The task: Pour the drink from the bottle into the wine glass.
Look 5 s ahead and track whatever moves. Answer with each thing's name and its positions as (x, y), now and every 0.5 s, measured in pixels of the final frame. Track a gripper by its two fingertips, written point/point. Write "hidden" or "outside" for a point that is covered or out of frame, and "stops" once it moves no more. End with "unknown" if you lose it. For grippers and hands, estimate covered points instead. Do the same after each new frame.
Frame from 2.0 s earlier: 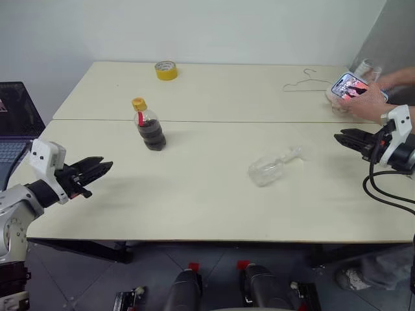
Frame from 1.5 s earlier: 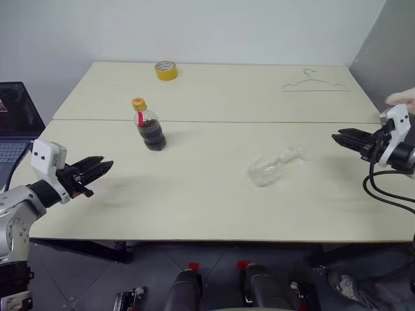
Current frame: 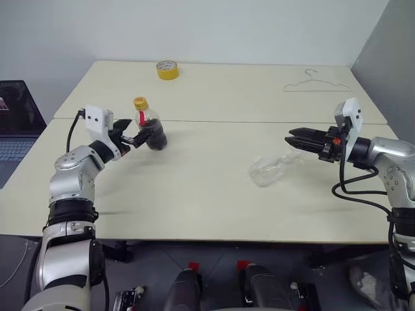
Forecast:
plastic bottle of dark drink: (151, 127) (152, 127) (152, 126) (160, 129) (193, 148) (218, 162) (226, 166) (227, 167) (226, 167) (227, 167) (229, 169)
yellow bottle cap: (141, 103) (141, 103) (142, 102) (151, 106) (188, 126) (216, 139) (228, 144) (228, 146) (228, 144) (229, 145) (231, 150)
left gripper: (132, 120)/(153, 130) (140, 120)/(160, 129) (148, 121)/(167, 130) (158, 125)/(172, 131) (191, 143)/(205, 153) (216, 157)/(229, 169) (224, 162)/(236, 175) (225, 162)/(237, 174) (225, 162)/(237, 174) (225, 162)/(238, 174) (229, 163)/(242, 174)
right gripper: (289, 132)/(285, 139) (287, 132)/(283, 139) (286, 132)/(281, 139) (282, 133)/(277, 140) (255, 132)/(250, 143) (236, 127)/(225, 152) (229, 124)/(213, 143) (224, 132)/(218, 141) (223, 134)/(212, 150) (223, 137)/(217, 146) (222, 144)/(223, 156)

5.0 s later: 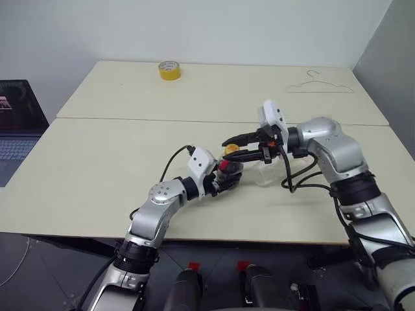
plastic bottle of dark drink: (230, 169) (226, 168) (229, 168) (229, 167) (228, 166) (225, 164) (221, 162) (221, 164) (223, 168) stops
yellow bottle cap: (231, 150) (227, 149) (231, 148) (233, 144) (233, 142) (228, 138) (224, 135) (222, 138) (225, 145) (225, 145) (228, 146)
left gripper: (229, 163)/(242, 174) (225, 163)/(238, 174) (228, 162)/(241, 173) (228, 161)/(241, 172) (227, 161)/(240, 172) (223, 162)/(236, 172) (219, 162)/(232, 172) (219, 164)/(231, 175) (221, 167)/(234, 178) stops
right gripper: (222, 144)/(223, 157) (217, 137)/(218, 161) (230, 116)/(219, 140) (233, 128)/(218, 144) (230, 132)/(223, 140) (227, 131)/(222, 136) (223, 129)/(222, 133) (226, 124)/(225, 132) (230, 120)/(226, 137) (225, 131)/(218, 148) (224, 137)/(221, 149)

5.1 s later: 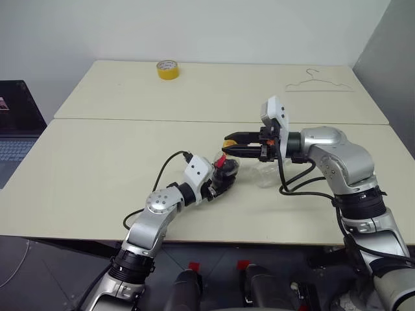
right gripper: (224, 138)/(222, 149) (217, 141)/(220, 154) (221, 126)/(214, 140) (227, 108)/(209, 124) (230, 115)/(209, 130) (230, 125)/(206, 139) (235, 131)/(212, 144) (241, 135)/(219, 149) (229, 127)/(208, 144) (226, 126)/(203, 141) (234, 125)/(210, 138)

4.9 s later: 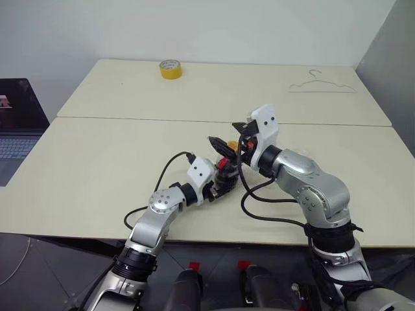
plastic bottle of dark drink: (228, 168) (229, 168) (230, 168) (229, 168) (218, 163) (201, 154) (142, 133) (131, 130) stops
yellow bottle cap: (233, 147) (236, 145) (238, 144) (245, 150) (241, 143) (229, 126) (234, 126) stops
left gripper: (224, 168)/(237, 179) (225, 168)/(238, 179) (226, 168)/(238, 178) (225, 168)/(237, 179) (214, 162)/(227, 173) (195, 154)/(211, 162) (137, 137)/(157, 140) (122, 138)/(149, 142) (113, 156)/(142, 159) (184, 172)/(202, 191) (204, 173)/(219, 196)
right gripper: (232, 124)/(208, 137) (240, 128)/(218, 142) (247, 132)/(227, 145) (245, 136)/(236, 143) (244, 129)/(242, 132) (245, 115)/(243, 118) (240, 119)/(238, 122) (237, 121)/(235, 124) (263, 134)/(261, 137) (286, 139)/(288, 164) (283, 149)/(287, 172)

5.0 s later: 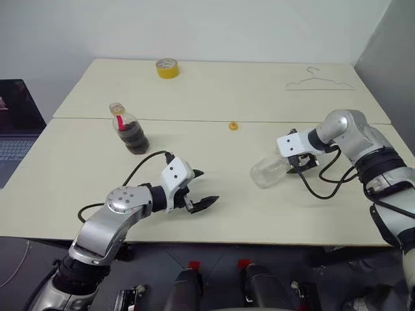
clear wine glass: (278, 168) (255, 149) (247, 100) (222, 129) (223, 138) (235, 143) (244, 150) (247, 152) (245, 152) (234, 149) (219, 148)
left gripper: (204, 173)/(219, 196) (203, 173)/(219, 196) (196, 174)/(211, 196) (196, 174)/(211, 197) (196, 175)/(211, 197) (196, 175)/(211, 198) (197, 175)/(211, 198) (195, 175)/(210, 198) (195, 175)/(210, 198) (195, 175)/(209, 198) (192, 178)/(206, 199)
right gripper: (283, 149)/(287, 172) (266, 145)/(266, 151) (248, 117)/(244, 120) (228, 142)/(223, 144) (230, 150)/(224, 152) (241, 155)/(235, 157) (247, 161)/(241, 163) (248, 163)/(243, 164) (246, 163)/(241, 164) (235, 160)/(230, 161) (222, 161)/(217, 162)

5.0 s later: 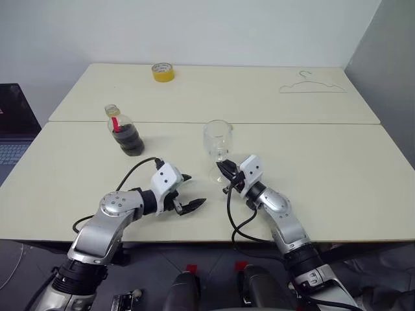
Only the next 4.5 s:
plastic bottle of dark drink: (126, 133) (126, 133) (126, 132) (126, 132) (133, 129) (130, 130) (130, 130) (134, 130) (134, 117) (171, 78)
clear wine glass: (219, 148) (220, 150) (222, 150) (221, 150) (229, 150) (226, 150) (226, 150) (226, 150) (229, 150) (225, 150)
left gripper: (192, 178)/(206, 199) (188, 175)/(203, 196) (146, 161)/(167, 178) (81, 148)/(110, 155) (84, 133)/(115, 140) (108, 126)/(132, 136) (119, 122)/(143, 129) (126, 123)/(143, 128) (131, 112)/(147, 119) (168, 73)/(180, 87)
right gripper: (222, 161)/(217, 162) (226, 161)/(205, 173) (266, 163)/(248, 179) (292, 124)/(279, 151) (235, 100)/(232, 143) (223, 108)/(224, 152) (220, 112)/(222, 158) (220, 113)/(222, 159) (253, 96)/(244, 132) (282, 100)/(271, 133)

